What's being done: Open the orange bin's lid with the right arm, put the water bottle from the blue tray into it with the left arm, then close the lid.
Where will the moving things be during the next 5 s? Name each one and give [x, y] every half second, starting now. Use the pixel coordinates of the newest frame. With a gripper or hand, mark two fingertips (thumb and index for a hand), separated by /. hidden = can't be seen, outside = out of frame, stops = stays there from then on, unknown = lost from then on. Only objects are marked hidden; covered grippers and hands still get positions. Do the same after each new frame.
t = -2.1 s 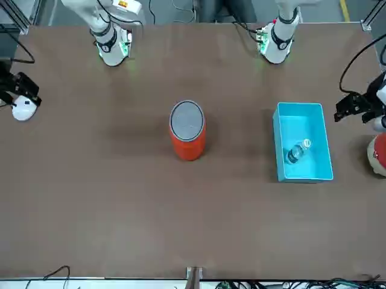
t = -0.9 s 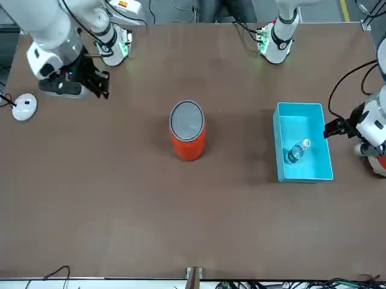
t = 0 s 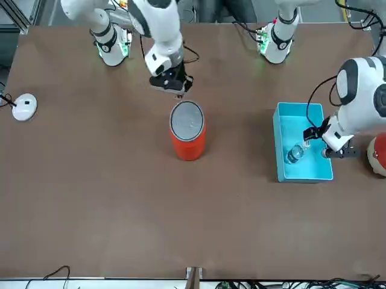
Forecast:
clear water bottle: [298, 152] [298, 152] [299, 152] [303, 156] [310, 152] [305, 145] [278, 136] [251, 128] [225, 118] [199, 109] [193, 115]
left gripper: [178, 97]/[182, 98] [188, 103]/[191, 103] [192, 111]/[195, 111] [192, 122]/[195, 122] [193, 127]/[196, 127] [188, 127]/[191, 127] [174, 123]/[179, 122] [160, 120]/[166, 118] [143, 123]/[149, 120] [124, 130]/[130, 126] [121, 131]/[127, 127]
right gripper: [304, 135]/[306, 141] [300, 140]/[305, 146] [302, 141]/[307, 147] [305, 144]/[311, 149] [313, 140]/[318, 145] [308, 133]/[313, 138] [281, 123]/[286, 127] [254, 112]/[259, 116] [227, 104]/[233, 107] [200, 96]/[206, 98] [190, 103]/[196, 105]

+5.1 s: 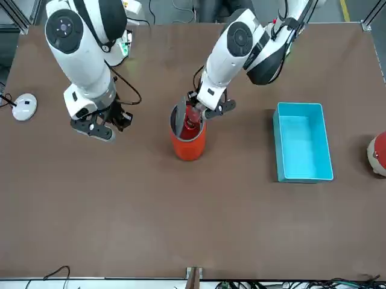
clear water bottle: [192, 117] [191, 127] [191, 131] [191, 131] [191, 131] [191, 131] hidden hidden hidden hidden hidden
left gripper: [121, 131]/[127, 126] [127, 128]/[133, 123] [154, 112]/[159, 108] [173, 109]/[177, 107] [183, 114]/[187, 113] [187, 121]/[190, 120] [187, 124]/[190, 123] [187, 125]/[190, 125] [171, 119]/[175, 118] [155, 114]/[160, 112] [139, 109]/[145, 106]
right gripper: [189, 105]/[195, 107] [193, 106]/[198, 111] [226, 121]/[230, 127] [275, 127]/[278, 135] [309, 126]/[310, 133] [317, 123]/[318, 129] stops

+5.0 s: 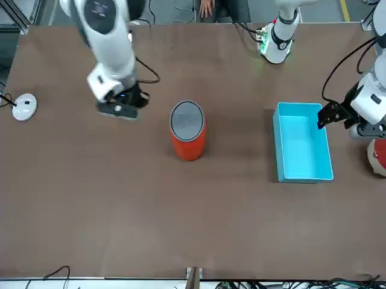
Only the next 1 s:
left gripper: [139, 109]/[145, 106] [72, 110]/[77, 110] [37, 108]/[42, 109]
hand on the right: outside [240, 8]/[245, 14] [245, 3]/[248, 5]

